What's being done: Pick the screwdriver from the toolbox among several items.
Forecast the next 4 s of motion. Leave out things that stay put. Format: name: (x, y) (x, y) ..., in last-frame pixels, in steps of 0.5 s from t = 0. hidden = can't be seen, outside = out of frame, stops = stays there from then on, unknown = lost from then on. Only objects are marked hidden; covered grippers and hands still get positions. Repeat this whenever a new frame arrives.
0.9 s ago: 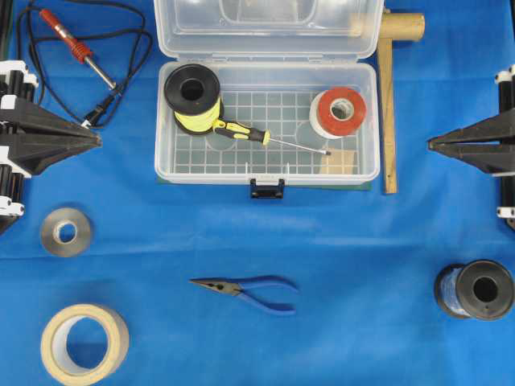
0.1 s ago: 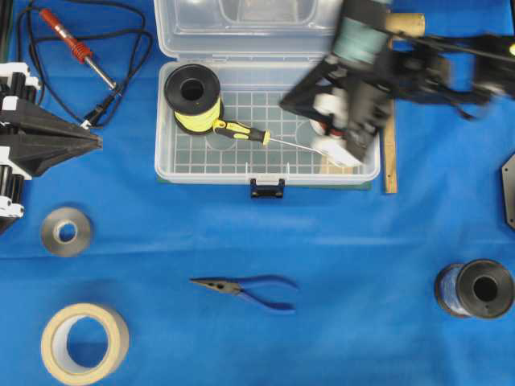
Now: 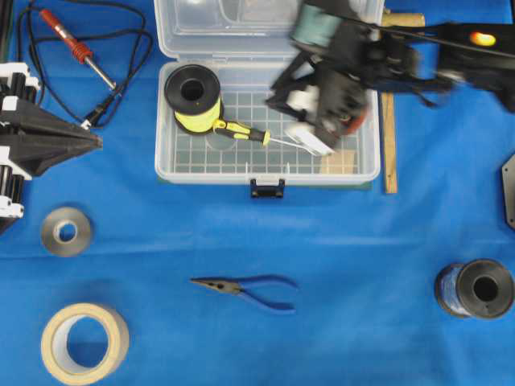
yellow and black screwdriver: (266, 138) (266, 138) (268, 135) (277, 121) (268, 197) (257, 239) (249, 250) stops
robot's left gripper: (74, 138) (74, 138) (75, 137) (75, 135) (75, 129) (74, 128) (71, 127) (63, 126) (64, 127)
robot's right gripper: (285, 93) (264, 117) (261, 130) (264, 116) (266, 187) (239, 242) (237, 250) (275, 208) (380, 180)

